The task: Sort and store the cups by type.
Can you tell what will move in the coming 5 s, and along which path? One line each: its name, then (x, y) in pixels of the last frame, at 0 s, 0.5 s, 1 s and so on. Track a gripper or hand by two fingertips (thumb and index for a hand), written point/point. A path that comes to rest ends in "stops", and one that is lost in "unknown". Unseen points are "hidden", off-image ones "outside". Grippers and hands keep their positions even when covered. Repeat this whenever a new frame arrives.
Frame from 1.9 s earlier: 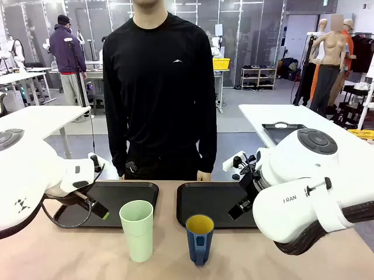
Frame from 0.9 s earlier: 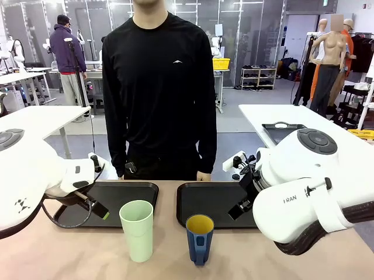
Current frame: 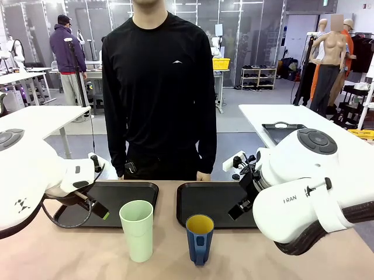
hand on the left: (124, 184)/(123, 190) (124, 184)/(123, 190) (124, 184)/(123, 190) (124, 184)/(123, 190) (124, 184)/(123, 190) (124, 184)/(123, 190) (123, 184)/(122, 190) (123, 184)/(122, 190) (122, 183)/(120, 189) (101, 99)/(93, 92) (136, 142)/(126, 152)
robot's left gripper: (106, 216)/(87, 203) (105, 200)/(86, 187) (95, 166)/(74, 152) (87, 153)/(64, 138) (87, 157)/(64, 142) (80, 170)/(60, 157) (82, 192)/(62, 180) (85, 198)/(65, 188) stops
robot's right gripper: (252, 201)/(233, 216) (262, 185)/(239, 199) (273, 139)/(246, 155) (285, 123)/(254, 140) (285, 128)/(254, 145) (281, 150)/(253, 164) (271, 177)/(246, 187) (267, 190)/(242, 199) stops

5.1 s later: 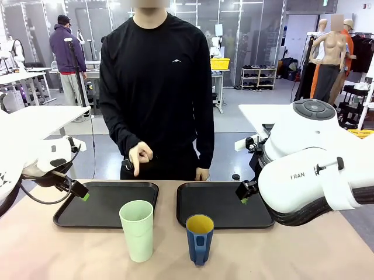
hand on the left: (146, 160)/(136, 175) (137, 164)/(131, 183) (136, 165)/(130, 184) (140, 168)/(133, 186) (144, 169)/(135, 188) (145, 170)/(136, 189) (145, 170)/(136, 189) (145, 169)/(136, 188) (146, 168)/(137, 187) (146, 167)/(137, 185) (146, 166)/(137, 184)
robot's left gripper: (86, 197)/(66, 188) (86, 197)/(66, 188) (86, 197)/(66, 188) (86, 197)/(66, 188) (85, 197)/(66, 187) (77, 196)/(59, 183) (61, 205)/(49, 189) (48, 214)/(41, 196) (37, 222)/(33, 201) (31, 219)/(28, 198) (32, 218)/(30, 196)

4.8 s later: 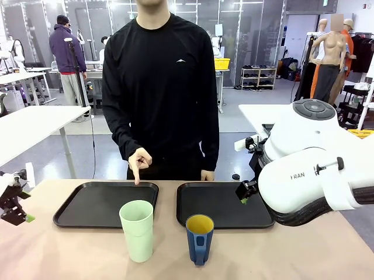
robot's left gripper: (31, 219)/(29, 197) (29, 217)/(34, 194) (37, 230)/(51, 206) (51, 230)/(64, 206) (60, 231)/(72, 207) (82, 238)/(93, 214) (83, 239)/(95, 214) (97, 249)/(110, 223) (110, 242)/(120, 218) (121, 246)/(131, 221) (129, 245)/(138, 221)

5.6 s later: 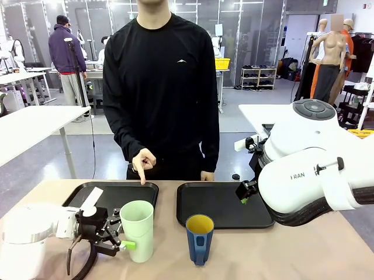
light green cup: (137, 230) (137, 230) (137, 229) (136, 228) (129, 224) (121, 220) (117, 218) stops
hand on the left: (150, 167)/(143, 184) (147, 165)/(144, 175) (144, 163)/(144, 165) (141, 161)/(144, 155) (136, 169)/(137, 168) (130, 178)/(129, 181) (121, 165)/(118, 168) (109, 120)/(102, 119) (97, 75)/(87, 69) (121, 157)/(108, 177) (122, 161)/(111, 182)
hand on the right: (202, 181)/(207, 187) (203, 181)/(207, 186) (203, 180)/(208, 186) (203, 180)/(208, 186) (202, 181)/(206, 187) (200, 181)/(205, 187) (199, 182)/(204, 187) (199, 182)/(203, 188) (198, 183)/(203, 188) (198, 178)/(202, 184) (202, 173)/(205, 176)
robot's left gripper: (136, 247)/(145, 223) (141, 244)/(148, 225) (144, 239)/(148, 227) (137, 242)/(145, 221) (121, 231)/(129, 211) stops

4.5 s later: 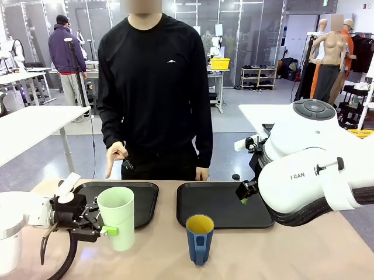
light green cup: (117, 218) (117, 218) (108, 198) (98, 179) (96, 172) (99, 175) (102, 177) (106, 182) (108, 185) stops
hand on the left: (121, 157)/(108, 177) (122, 161)/(111, 182) (128, 159)/(117, 179) (132, 158)/(120, 176) (133, 157)/(120, 175) (133, 157)/(121, 175) (134, 156)/(122, 174) (134, 157)/(122, 175) (134, 158)/(123, 176) (131, 167)/(124, 178) (129, 177)/(128, 182)
hand on the right: (198, 178)/(202, 184) (202, 173)/(205, 176) (203, 176)/(207, 180) (202, 180)/(207, 185) (202, 182)/(206, 188) stops
robot's left gripper: (118, 232)/(127, 211) (118, 232)/(127, 211) (110, 212)/(117, 193) (101, 185)/(103, 170) (99, 178)/(100, 165) (101, 181)/(102, 168) (107, 185)/(107, 173) (111, 190)/(111, 179) (112, 191)/(112, 180) (112, 192)/(113, 180) (110, 197)/(111, 183)

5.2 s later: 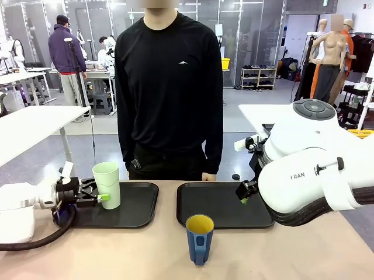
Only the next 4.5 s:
hand on the left: (130, 178)/(130, 184) (129, 178)/(129, 184) (129, 178)/(129, 184) (129, 178)/(129, 184) (128, 179)/(128, 184) (128, 179)/(128, 185) (127, 180)/(126, 186) (126, 180)/(125, 186) (121, 177)/(120, 183) (115, 174)/(112, 181)
hand on the right: (203, 183)/(208, 188) (202, 183)/(207, 188) (202, 182)/(207, 188) (202, 182)/(206, 188) (201, 182)/(206, 188) (200, 182)/(205, 187) (201, 109)/(208, 110) (191, 125)/(199, 137) (186, 165)/(195, 183) (183, 162)/(194, 179)
robot's left gripper: (109, 197)/(110, 183) (101, 197)/(101, 183) (91, 202)/(92, 187) (85, 203)/(87, 187) (85, 204)/(86, 188) (85, 204)/(86, 188) (85, 204)/(86, 188) (83, 206)/(85, 188) (66, 217)/(70, 196) (53, 226)/(59, 203)

